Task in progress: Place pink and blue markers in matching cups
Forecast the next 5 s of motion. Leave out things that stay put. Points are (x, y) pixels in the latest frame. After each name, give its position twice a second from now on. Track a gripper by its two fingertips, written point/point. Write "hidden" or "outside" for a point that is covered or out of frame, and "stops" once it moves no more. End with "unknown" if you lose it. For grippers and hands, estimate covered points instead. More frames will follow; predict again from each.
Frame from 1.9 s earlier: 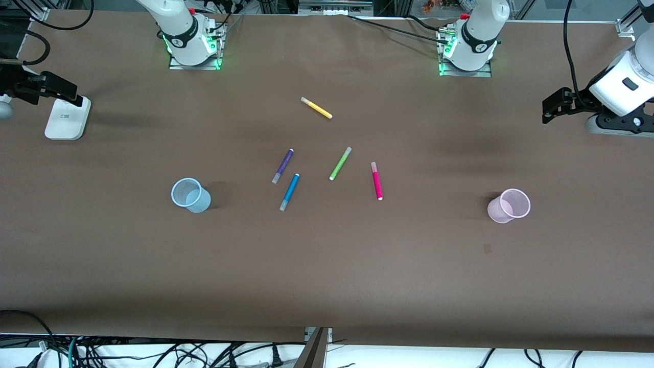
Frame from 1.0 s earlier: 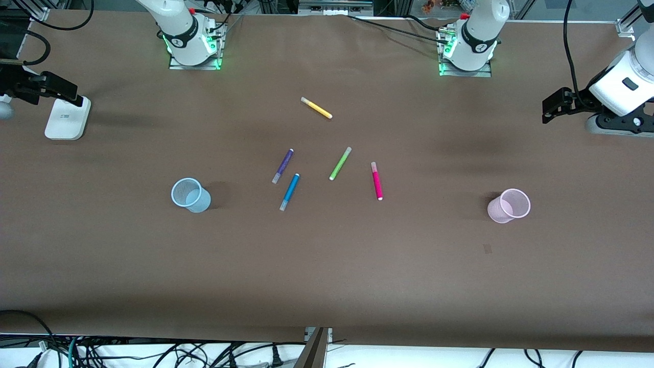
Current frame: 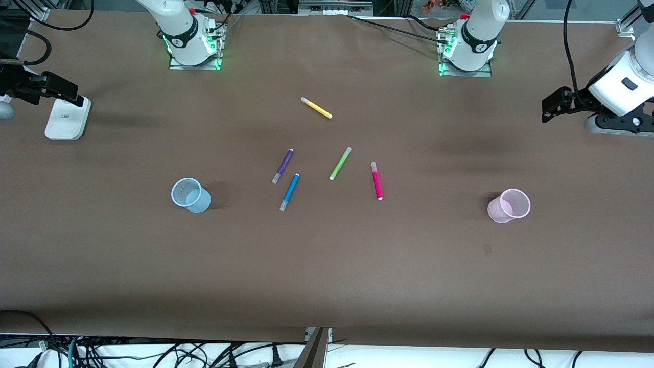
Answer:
robot's left gripper: (545, 118)/(587, 122) (544, 118)/(586, 121) (543, 118)/(585, 121) (543, 117)/(585, 121) (543, 117)/(585, 120) (543, 117)/(585, 120) (542, 117)/(584, 120) (542, 117)/(584, 120) (509, 112)/(549, 118) (446, 137)/(482, 143) (393, 157)/(425, 160)
robot's right gripper: (39, 101)/(80, 103) (41, 103)/(82, 105) (43, 103)/(83, 105) (48, 104)/(88, 105) (48, 104)/(88, 106) (48, 104)/(88, 106) (47, 104)/(88, 106) (47, 105)/(88, 106) (47, 105)/(88, 106) (50, 105)/(91, 106) (116, 125)/(155, 122)

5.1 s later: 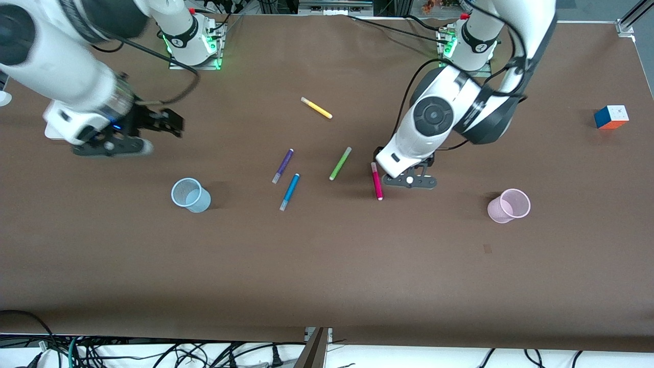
pink marker: (377, 181) (377, 181) (377, 181) (377, 181) (383, 180) (411, 178) hidden hidden hidden hidden hidden
blue marker: (289, 192) (289, 192) (289, 192) (289, 192) (289, 192) (289, 192) (289, 192) (281, 190) (246, 180) (211, 170) (196, 166)
robot's left gripper: (384, 162)/(415, 164) (367, 171)/(394, 172) (361, 164)/(386, 165) (367, 165)/(380, 165) (376, 162)/(381, 162) (418, 151)/(424, 151) (494, 152)/(500, 154) (543, 160)/(548, 164) (549, 162)/(555, 166) (540, 167)/(546, 169) (532, 168)/(537, 170)
robot's right gripper: (138, 136)/(176, 134) (188, 168)/(220, 175) (228, 174)/(255, 188) (253, 185)/(276, 200) (275, 185)/(296, 199) (278, 186)/(297, 197) (282, 188)/(296, 196) (288, 191)/(292, 194) (275, 186)/(280, 188) (209, 171)/(214, 173) (195, 163)/(199, 165)

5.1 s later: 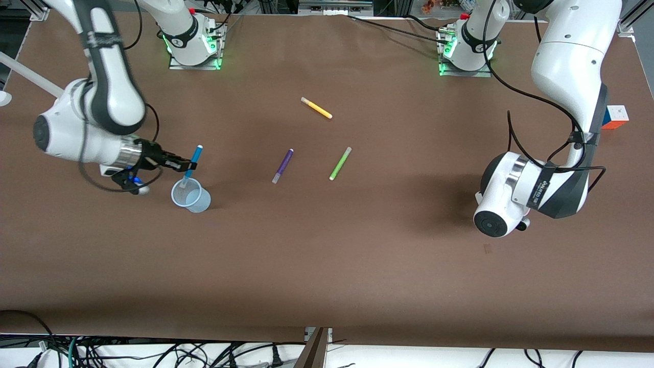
blue marker: (192, 166) (192, 174) (191, 177) (190, 179) (195, 187) (192, 192) stops
robot's left gripper: (531, 168)/(538, 171) (520, 167)/(546, 178) (505, 165)/(540, 176) (500, 159)/(539, 171) (510, 155)/(553, 167) (530, 145)/(575, 154) (529, 131)/(571, 136) (529, 131)/(571, 136) (527, 129)/(569, 134) (522, 126)/(564, 131) (522, 126)/(564, 131)
robot's right gripper: (190, 165)/(194, 166) (192, 172)/(194, 175) (187, 177)/(187, 180) (192, 178)/(192, 180) (191, 179)/(191, 185) (177, 174)/(176, 188) (113, 156)/(131, 163) (64, 133)/(101, 133) (51, 123)/(92, 123) (58, 120)/(99, 119) (34, 109)/(77, 110)

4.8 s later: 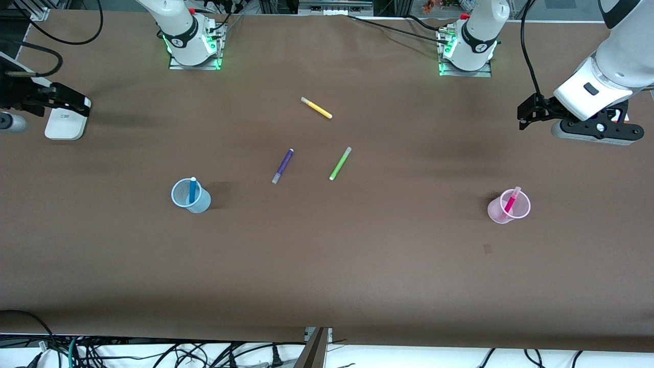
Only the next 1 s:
robot's right gripper: (44, 113)/(86, 113) (29, 101)/(73, 101) (30, 99)/(74, 100)

